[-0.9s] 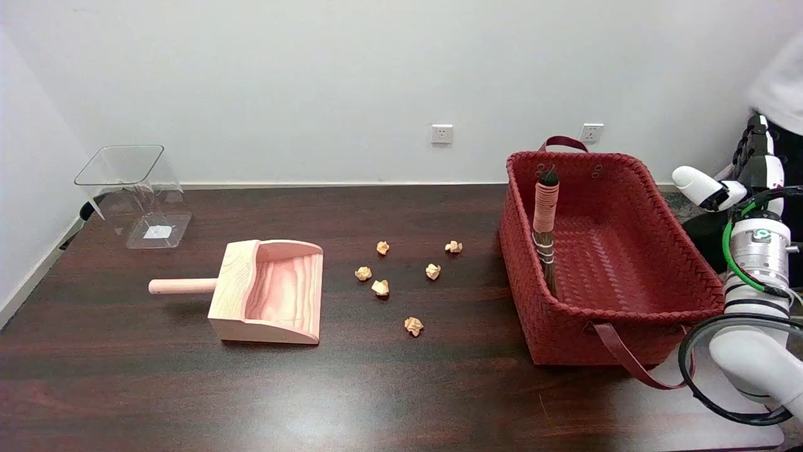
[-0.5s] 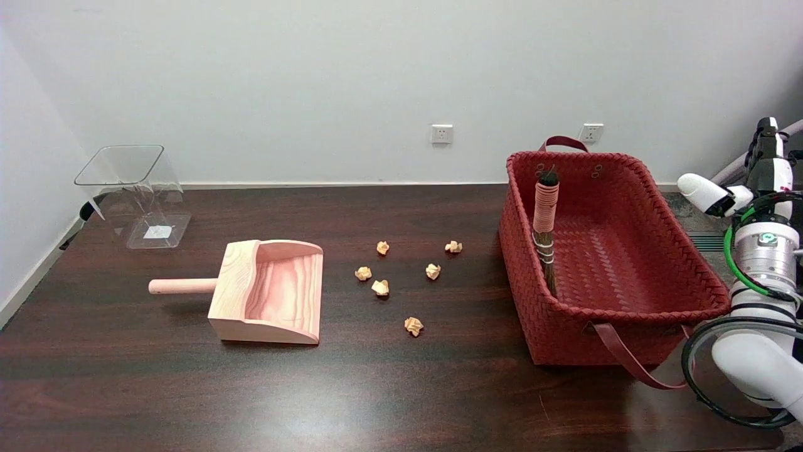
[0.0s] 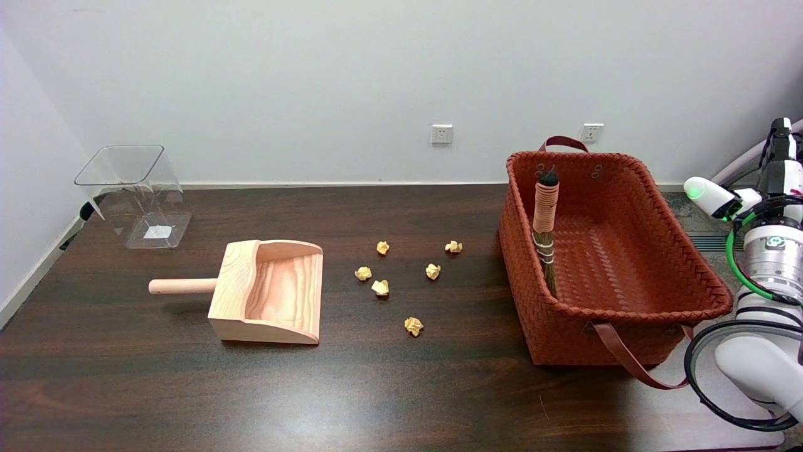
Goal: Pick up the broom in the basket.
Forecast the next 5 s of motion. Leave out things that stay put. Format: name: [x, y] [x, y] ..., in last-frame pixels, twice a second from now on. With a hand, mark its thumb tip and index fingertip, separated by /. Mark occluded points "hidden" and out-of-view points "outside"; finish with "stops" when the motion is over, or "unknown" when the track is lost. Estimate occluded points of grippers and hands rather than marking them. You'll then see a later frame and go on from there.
white five-fingered robot hand: [689, 186]/[784, 121] [681, 186]/[768, 128] [674, 185]/[754, 131] [644, 184]/[707, 122] [630, 193]/[682, 119] [607, 205]/[648, 118] [567, 216]/[600, 125] [532, 228]/[560, 129] [514, 240]/[537, 134] [504, 245]/[520, 152] [501, 220]/[517, 171]

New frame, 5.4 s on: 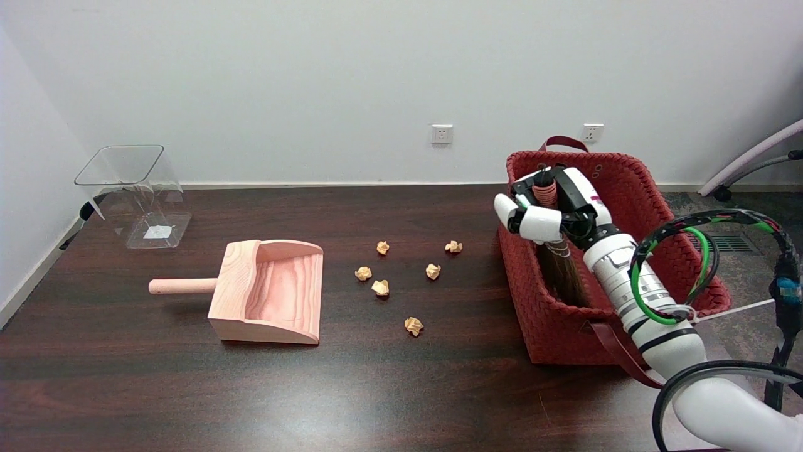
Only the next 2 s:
small broom with pink-wrapped handle: [557, 251] [560, 247] [565, 234] [572, 202] [575, 163]
white five-fingered robot hand: [498, 200]/[514, 186] [489, 220]/[522, 192] [498, 193]/[528, 175] [506, 156]/[537, 142] [507, 116]/[537, 102]

